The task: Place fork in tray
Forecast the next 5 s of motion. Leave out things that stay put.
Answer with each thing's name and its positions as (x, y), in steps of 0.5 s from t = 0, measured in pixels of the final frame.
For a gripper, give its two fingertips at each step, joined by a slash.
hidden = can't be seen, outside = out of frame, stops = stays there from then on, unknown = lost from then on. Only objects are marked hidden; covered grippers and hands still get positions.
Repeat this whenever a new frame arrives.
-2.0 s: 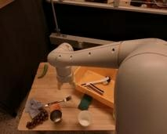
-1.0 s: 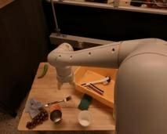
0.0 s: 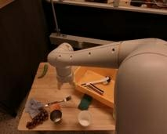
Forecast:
robot's right gripper: (59, 87)/(75, 86) (59, 87)/(75, 86) (60, 89)/(76, 88) (61, 91)/(76, 90) (63, 93)/(78, 93) (63, 93)/(78, 93) (62, 96)/(77, 95) (61, 99)/(75, 97) (60, 97)/(74, 95) (60, 97)/(73, 95) (57, 96)/(71, 93)

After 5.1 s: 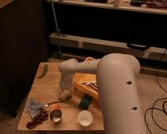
metal fork: (60, 101) (60, 101) (60, 101) (60, 101) (60, 101) (60, 101) (60, 101) (60, 101) (59, 101) (56, 101) (55, 101)
robot's right gripper: (57, 96)/(70, 93) (56, 94)/(70, 91) (57, 93)/(71, 90) (59, 93)/(73, 91) (60, 94)/(74, 91) (61, 95)/(75, 93) (61, 96)/(75, 95) (60, 97)/(73, 96) (59, 97)/(72, 96) (63, 97)/(67, 96) (64, 96)/(65, 96)

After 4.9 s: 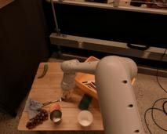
metal fork: (55, 101) (53, 98) (50, 88) (57, 76) (64, 70) (78, 67) (89, 70) (96, 75) (95, 81) (93, 82) (92, 84)
robot's right gripper: (64, 97)/(65, 97) (61, 91)/(62, 91) (52, 79)/(54, 78) (59, 66)/(61, 66) (67, 59)/(69, 59) (84, 58)/(85, 59) (104, 60)/(106, 61) (107, 68)/(108, 68) (102, 78)/(105, 79) (95, 75)/(108, 81) (94, 75)/(108, 81)

